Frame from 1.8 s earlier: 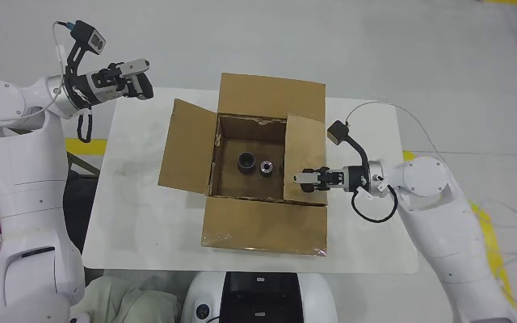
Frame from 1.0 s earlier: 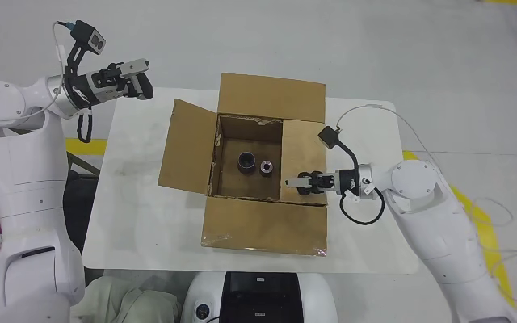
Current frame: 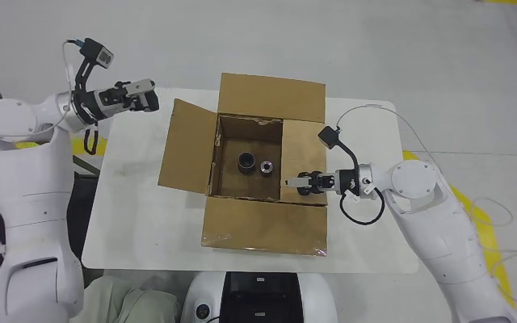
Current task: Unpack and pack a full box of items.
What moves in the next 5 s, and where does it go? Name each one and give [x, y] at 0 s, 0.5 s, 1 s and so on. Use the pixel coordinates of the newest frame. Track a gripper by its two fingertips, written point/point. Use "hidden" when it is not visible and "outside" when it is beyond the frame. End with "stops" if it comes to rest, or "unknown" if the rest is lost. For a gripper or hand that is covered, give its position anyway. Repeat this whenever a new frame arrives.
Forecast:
robot's left gripper: [162, 96]/[150, 84] [177, 116]/[168, 101] [191, 120]/[176, 102] [216, 117]/[200, 102] [238, 131]/[240, 119] [241, 135]/[253, 130] [223, 95]/[223, 80] [198, 73]/[209, 59] [212, 80]/[229, 68] [213, 82]/[231, 70] [222, 82]/[242, 68]
robot's right gripper: [287, 182]/[297, 183] [287, 182]/[297, 183] [287, 182]/[297, 183] [286, 182]/[297, 183] [298, 183]/[304, 183] [325, 182]/[325, 184] [342, 196]/[337, 199] [344, 198]/[338, 200] stops

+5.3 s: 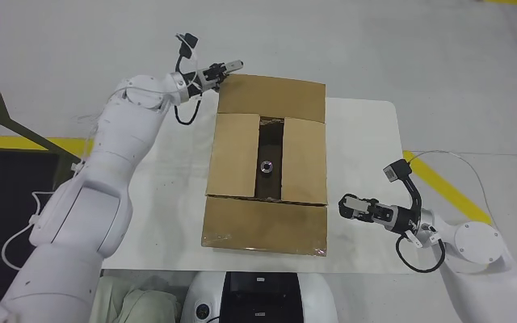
brown cardboard box: [267, 161] [268, 162] [268, 165] [269, 175] [269, 175] [269, 175] [269, 175] [269, 175] [270, 171] [271, 167] [272, 162]
robot's left gripper: [225, 81]/[241, 63] [227, 78]/[232, 55] [236, 85]/[231, 60] [239, 114]/[236, 98] [233, 128]/[235, 115] stops
robot's right gripper: [346, 201]/[340, 203] [346, 201]/[340, 203] [346, 201]/[340, 203] [346, 201]/[340, 203] [346, 201]/[340, 203] [346, 201]/[340, 203] [346, 199]/[342, 208] [322, 220]/[321, 235] [326, 206]/[316, 220] [323, 211]/[315, 224] [341, 216]/[321, 219]

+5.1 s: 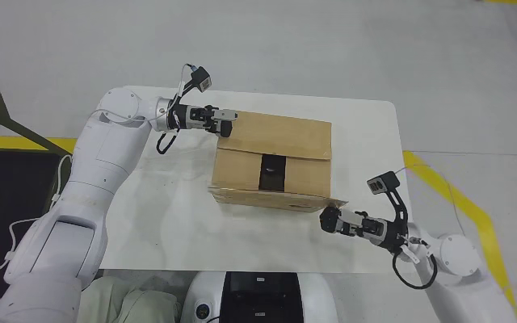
robot's left gripper: [233, 128]/[234, 115] [233, 128]/[234, 115] [233, 128]/[234, 115] [233, 128]/[234, 115] [233, 128]/[234, 115] [233, 128]/[234, 115] [225, 113]/[220, 102] [194, 105]/[178, 90] [179, 115]/[165, 98] [178, 117]/[161, 100] [162, 113]/[132, 100]
robot's right gripper: [341, 214]/[320, 216] [326, 194]/[314, 194] [319, 172]/[316, 175] [314, 151]/[317, 162] [324, 139]/[322, 161] stops

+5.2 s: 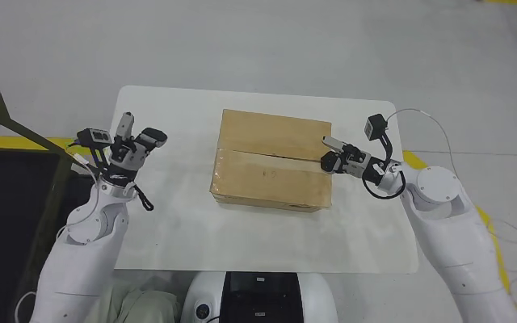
clear tape strip: [171, 186] [171, 186] [171, 186] [171, 186] [171, 186] [173, 178] [178, 160] [187, 146] [215, 149] [243, 151] [255, 154]
robot's left gripper: [160, 126]/[127, 115] [175, 153]/[149, 141] [191, 170]/[174, 156] [188, 160]/[177, 147] [181, 153]/[175, 145] [172, 150]/[170, 148] [168, 139]/[168, 139] [188, 121]/[187, 120] [230, 123]/[230, 122] [264, 135]/[264, 135] [274, 142]/[281, 141]

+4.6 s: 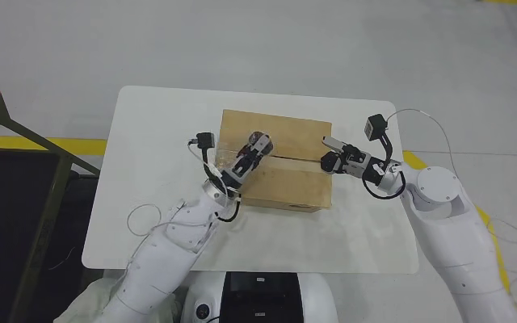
clear tape strip: [249, 152] [256, 155] [261, 155] stops
robot's left gripper: [268, 136]/[269, 136] [274, 143]/[283, 142] [273, 145]/[290, 147] [263, 137]/[282, 145] [212, 122]/[218, 122] [165, 101]/[160, 88] [147, 93]/[142, 74] stops
robot's right gripper: [324, 137]/[323, 161] [324, 137]/[323, 161] [324, 137]/[323, 161] [324, 137]/[323, 161] [324, 137]/[323, 161] [324, 137]/[323, 161] [324, 137]/[323, 161] [324, 137]/[323, 161] [324, 137]/[323, 161] [328, 128]/[321, 153] [281, 131]/[283, 157]

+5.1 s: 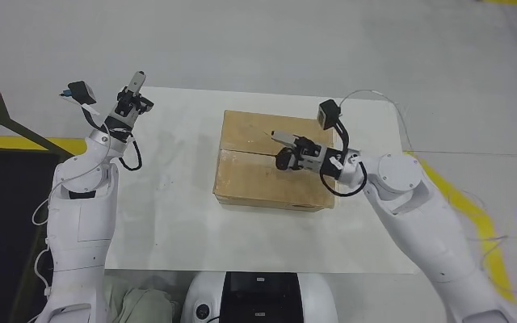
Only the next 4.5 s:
robot's right gripper: [273, 132]/[277, 158] [267, 134]/[273, 159] [231, 133]/[245, 157] [199, 127]/[222, 151] [196, 127]/[220, 152] [204, 127]/[226, 152] [230, 125]/[249, 152] [260, 127]/[276, 157] [283, 126]/[294, 158] [309, 126]/[314, 159]

